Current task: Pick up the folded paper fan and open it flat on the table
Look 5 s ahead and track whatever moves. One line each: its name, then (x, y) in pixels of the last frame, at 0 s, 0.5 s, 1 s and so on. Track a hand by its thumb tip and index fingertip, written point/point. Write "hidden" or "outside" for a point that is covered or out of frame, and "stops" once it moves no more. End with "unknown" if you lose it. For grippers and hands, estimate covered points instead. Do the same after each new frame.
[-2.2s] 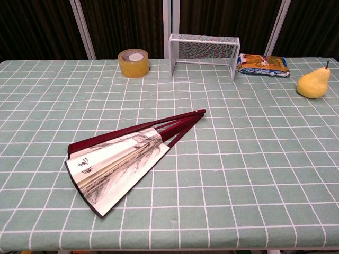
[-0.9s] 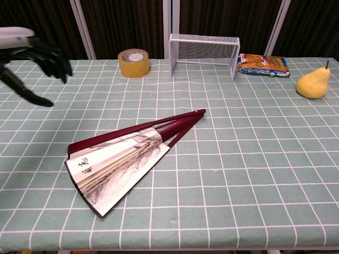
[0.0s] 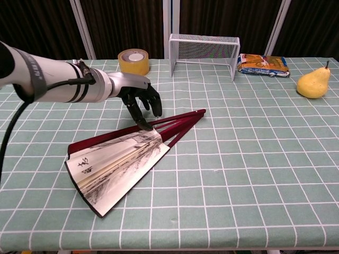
paper folding fan: (121, 158) (121, 158) (119, 159) (114, 153) (114, 123) (118, 72) (120, 46) (120, 45) (134, 33) (142, 26) (149, 20)
left robot hand: (151, 129)/(158, 116) (168, 126)/(165, 119) (167, 131)/(165, 121) (165, 129)/(165, 119) (161, 94)/(159, 83) (154, 55)/(149, 42) outside outside outside outside outside
right robot hand: outside outside outside outside outside outside outside (230, 42)/(205, 13) (196, 40)/(179, 17) (184, 37)/(181, 20) (190, 24)/(191, 16)

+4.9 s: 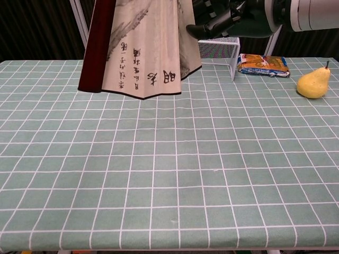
paper folding fan: (145, 21) (165, 17) (170, 12) (156, 19) (159, 32) (171, 54) (182, 71) (195, 80) (192, 90) (188, 96) (189, 108)
left robot hand: outside outside outside (115, 24)/(101, 20) (111, 66)/(99, 60) (108, 101)/(99, 93) (99, 123)/(109, 107) (83, 139)/(123, 103) (74, 139)/(117, 97) (71, 138)/(114, 93) (66, 127)/(100, 82)
right robot hand: (186, 28)/(186, 20) (204, 6)/(208, 2) outside outside outside (270, 24)/(248, 18) (277, 51)/(255, 41) (286, 67)/(265, 55) (296, 88)/(274, 72) (303, 105)/(280, 82) (317, 122)/(293, 81)

